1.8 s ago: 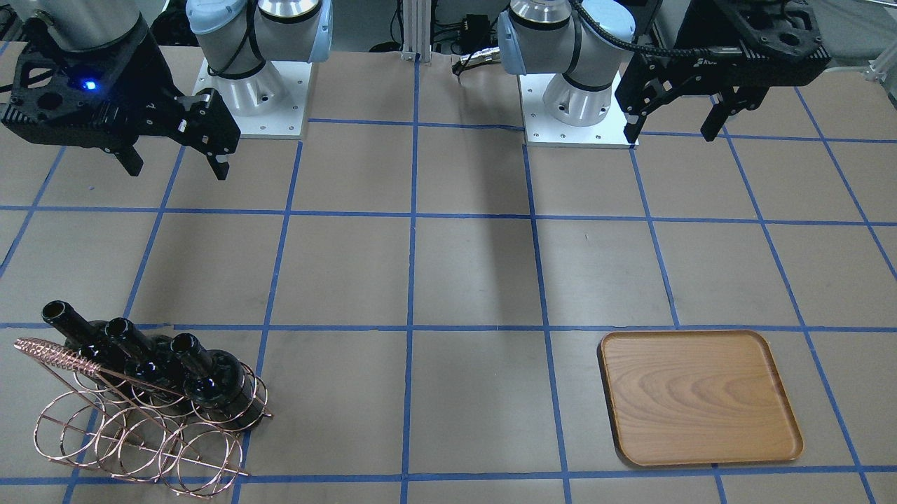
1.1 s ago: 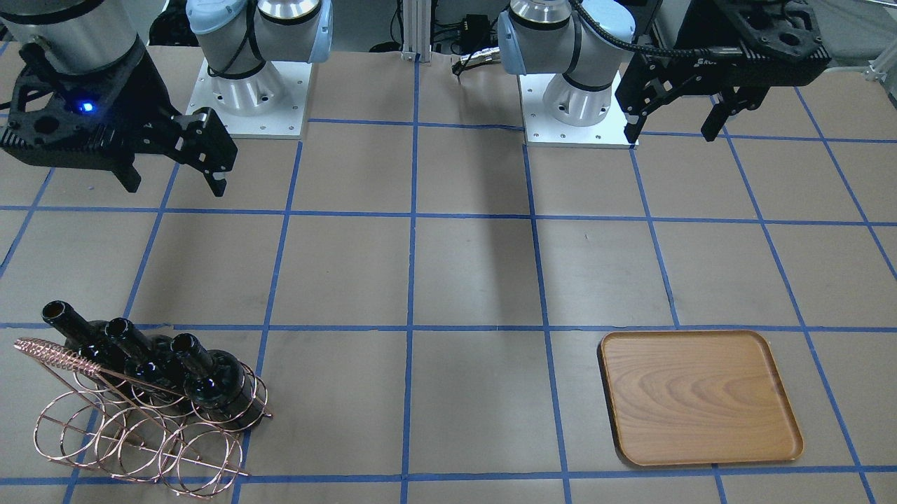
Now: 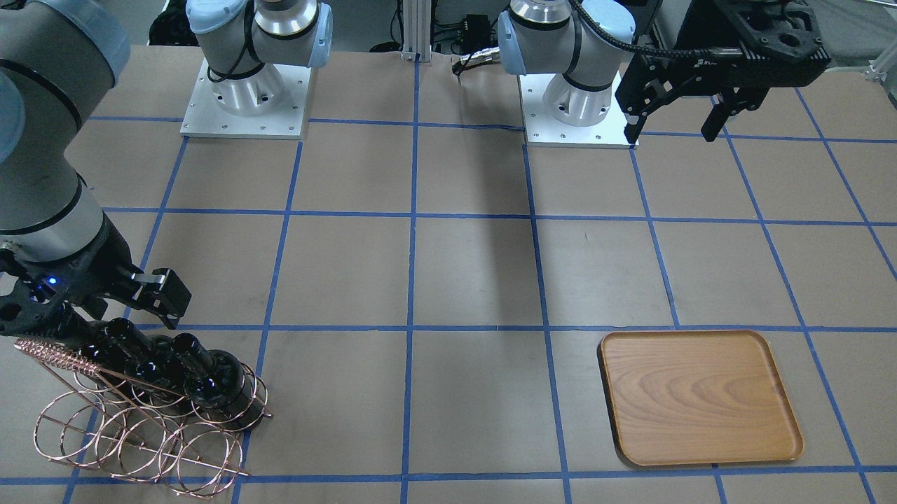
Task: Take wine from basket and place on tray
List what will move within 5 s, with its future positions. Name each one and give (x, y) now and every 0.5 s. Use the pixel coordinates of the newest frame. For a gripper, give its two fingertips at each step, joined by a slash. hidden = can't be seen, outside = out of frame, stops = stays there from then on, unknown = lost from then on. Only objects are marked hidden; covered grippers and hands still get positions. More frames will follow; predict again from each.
dark wine bottle: (158, 363) (158, 363) (158, 363) (158, 363) (158, 363) (165, 342) (179, 296) (194, 251) (355, 267) (418, 281) (448, 294)
robot's right gripper: (176, 321)/(106, 312) (174, 340)/(110, 332) (148, 343)/(94, 335) (148, 343)/(102, 336) (146, 343)/(110, 338) (142, 343)/(118, 339) (114, 296)/(87, 292) (168, 192)/(139, 188) (373, 213)/(348, 211) (453, 245)/(431, 244) (459, 249)/(436, 249)

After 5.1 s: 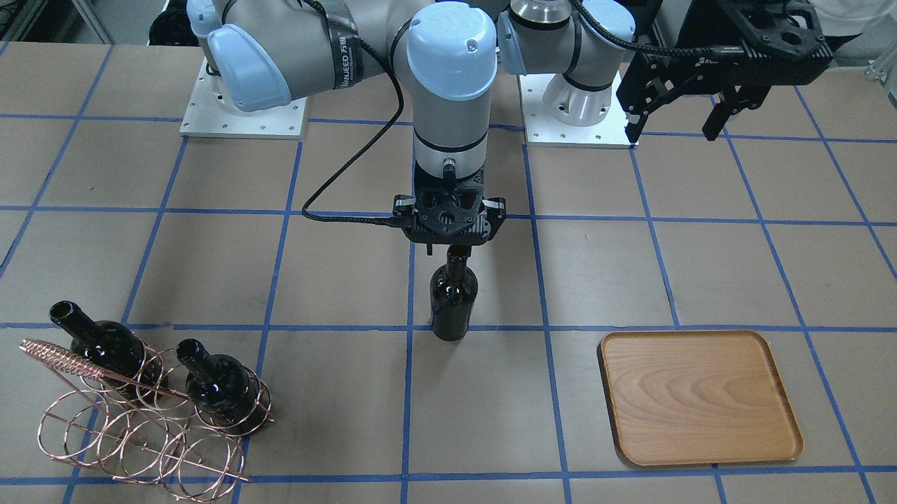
robot's left gripper: (704, 137)/(633, 138) (704, 137)/(633, 138) (704, 137)/(633, 138) (704, 137)/(633, 138) (705, 137)/(634, 139) (705, 137)/(634, 139) (705, 136)/(634, 138) (705, 136)/(634, 138) (705, 136)/(634, 138) (687, 146)/(618, 146) (592, 203)/(526, 203)
robot's right gripper: (463, 249)/(434, 248) (432, 258)/(364, 259) (279, 220)/(199, 218) (235, 195)/(153, 194) (242, 187)/(162, 187) (246, 175)/(167, 174) stops

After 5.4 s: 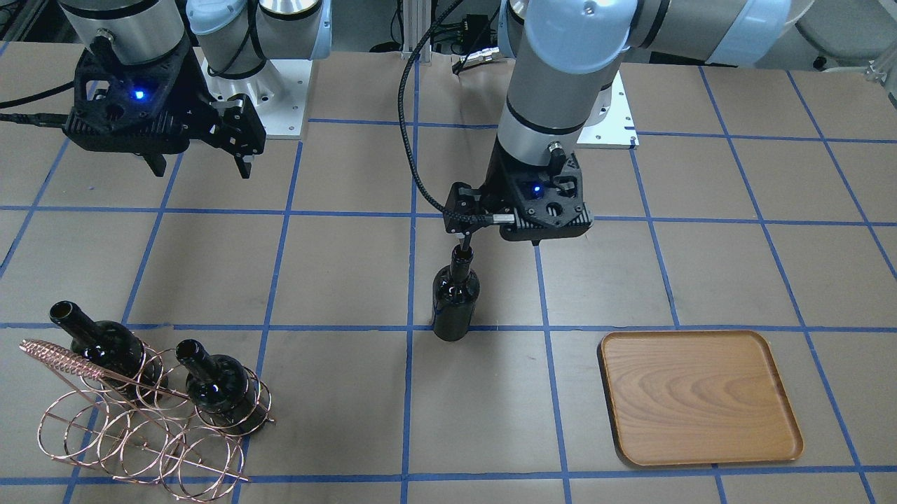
dark wine bottle: (455, 297) (455, 297) (455, 297) (515, 305) (598, 317) (659, 331) (697, 347) (735, 364) (739, 371) stops
robot's left gripper: (529, 239)/(464, 243) (494, 259)/(434, 263) (480, 264)/(444, 266) (481, 262)/(458, 262) (594, 285)/(570, 285) (752, 292)/(729, 294) (794, 308)/(773, 309) (797, 333)/(775, 334) (791, 339)/(769, 339) (810, 329)/(759, 330) (784, 240)/(711, 237)

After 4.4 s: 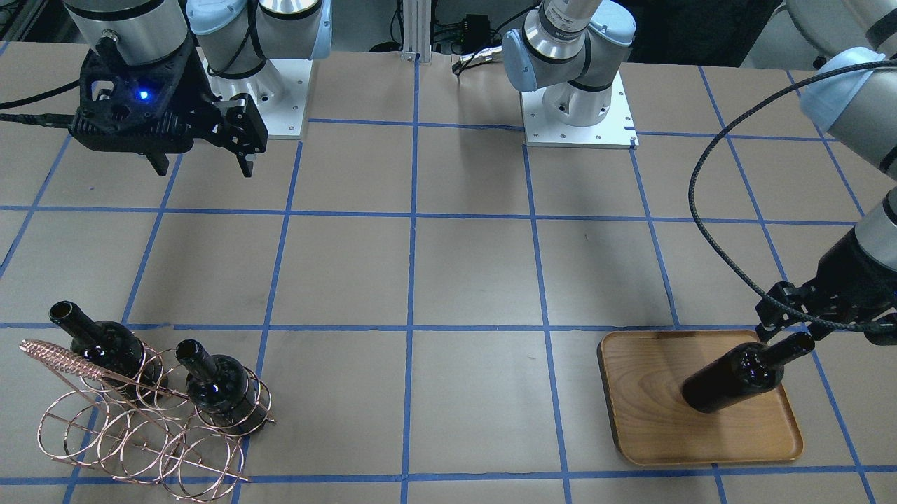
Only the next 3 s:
robot's left gripper: (806, 335)/(763, 336) (797, 263)/(725, 260) (726, 188)/(649, 187) (712, 176)/(634, 175) (712, 166)/(634, 165) (712, 163)/(634, 162) (709, 156)/(631, 155)

